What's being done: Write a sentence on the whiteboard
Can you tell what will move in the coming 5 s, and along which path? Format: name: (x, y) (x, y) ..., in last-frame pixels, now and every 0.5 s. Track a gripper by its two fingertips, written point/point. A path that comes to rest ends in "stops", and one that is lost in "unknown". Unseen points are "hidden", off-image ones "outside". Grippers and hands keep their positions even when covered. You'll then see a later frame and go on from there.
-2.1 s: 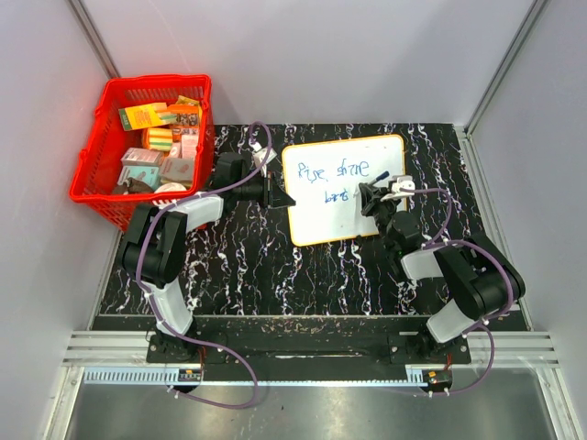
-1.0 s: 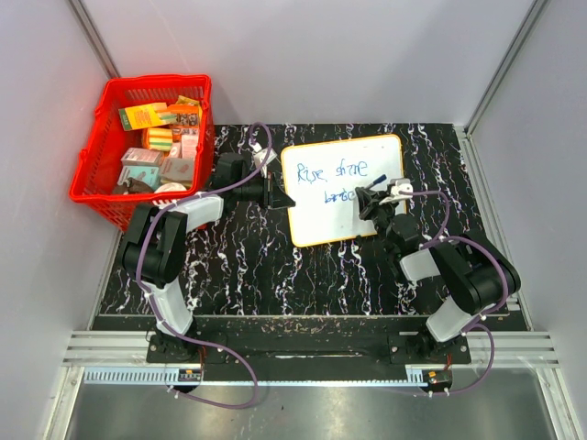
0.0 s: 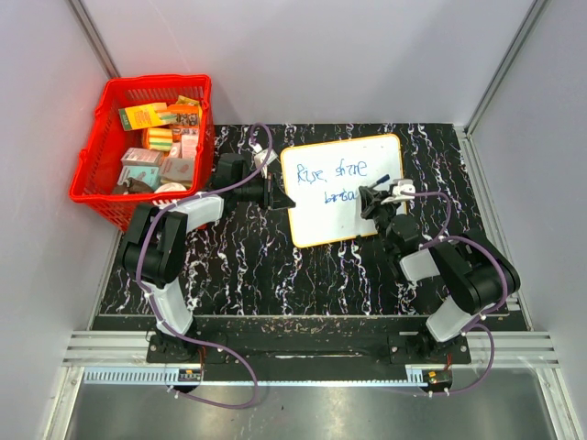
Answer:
white marker with blue cap: (371, 187) (370, 191) (374, 189) (378, 174) (377, 174) (376, 176) (378, 181) (378, 183) (379, 182) stops
robot's right gripper: (363, 186)/(364, 186) (361, 192)/(361, 192) (359, 192)/(360, 192) (367, 170)/(367, 170) (369, 170)/(369, 170) (369, 174)/(369, 174) (369, 179)/(369, 179) (370, 186)/(370, 186) (369, 181)/(370, 181) (373, 180)/(373, 180) (375, 187)/(375, 187)

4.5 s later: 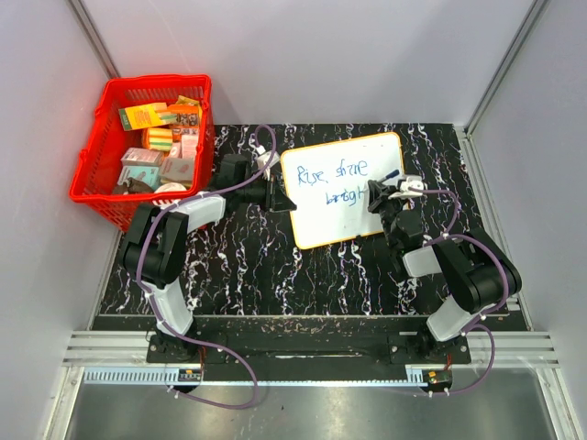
white marker with blue cap: (381, 181) (383, 184) (384, 182) (386, 179) (391, 179) (390, 178) (390, 176) (390, 179) (391, 187) (398, 187) (407, 187)
robot's right gripper: (373, 180)/(373, 180) (375, 187)/(375, 187) (376, 174)/(376, 174) (376, 178)/(376, 178) (384, 177)/(384, 177) (381, 178)/(381, 178) (381, 174)/(381, 174) (381, 178)/(381, 178) (382, 186)/(382, 186) (386, 186)/(387, 186) (403, 174)/(404, 174)

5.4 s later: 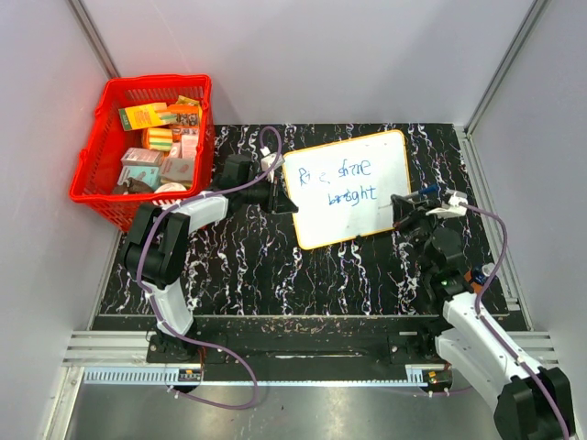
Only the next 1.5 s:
white marker with blue cap: (408, 197) (385, 256) (373, 275) (373, 275)
robot's right gripper: (395, 196)/(395, 196) (371, 257)/(371, 258) (365, 264)/(373, 279) (364, 263)/(379, 283)

